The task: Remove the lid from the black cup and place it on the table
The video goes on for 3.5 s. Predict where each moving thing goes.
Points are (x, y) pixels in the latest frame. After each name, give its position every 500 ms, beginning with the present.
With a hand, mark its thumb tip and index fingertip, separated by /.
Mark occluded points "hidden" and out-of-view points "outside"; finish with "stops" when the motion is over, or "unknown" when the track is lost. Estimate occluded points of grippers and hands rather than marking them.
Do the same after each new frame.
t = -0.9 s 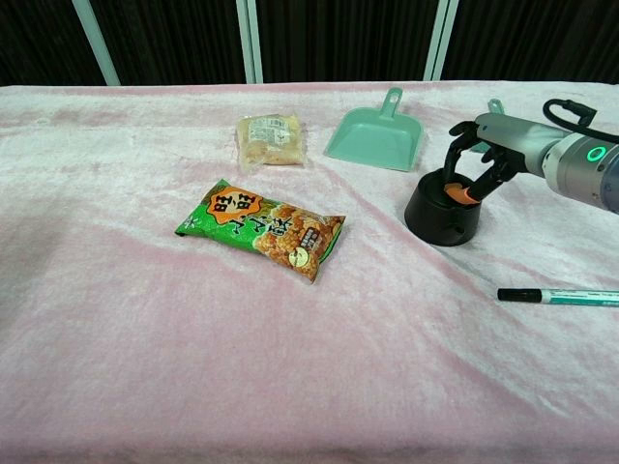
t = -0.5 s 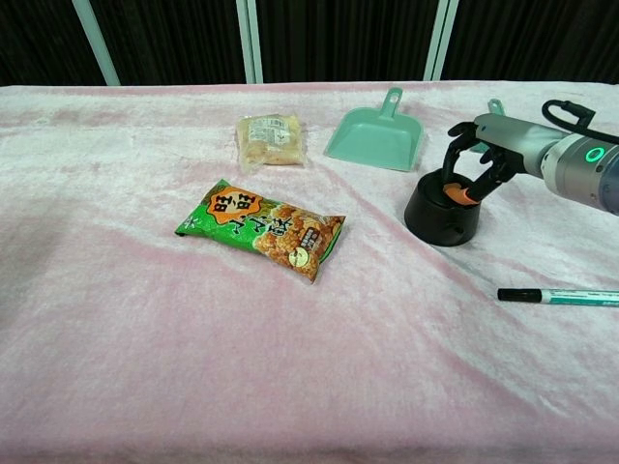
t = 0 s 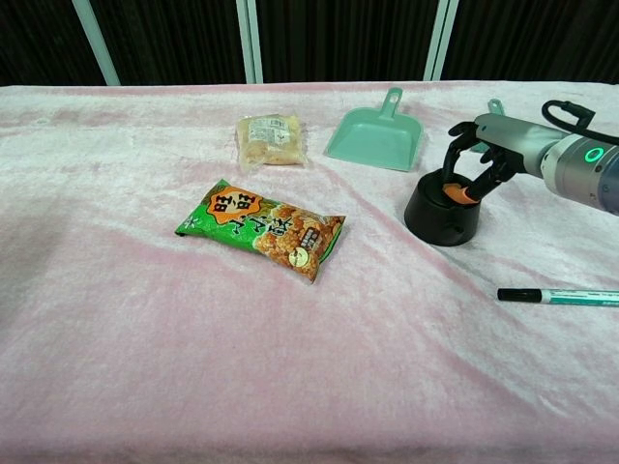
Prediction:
black lid with wooden knob: (450, 191) (450, 191) (456, 162) (501, 155) (574, 195) (584, 243) (575, 262) (574, 263)
robot hand: (447, 189)/(447, 182) (447, 189)/(447, 182) (456, 157)/(456, 150) (504, 148)/(503, 140) (576, 189)/(575, 179) (590, 237)/(582, 221) (593, 239)/(575, 190) (600, 219)/(578, 132)

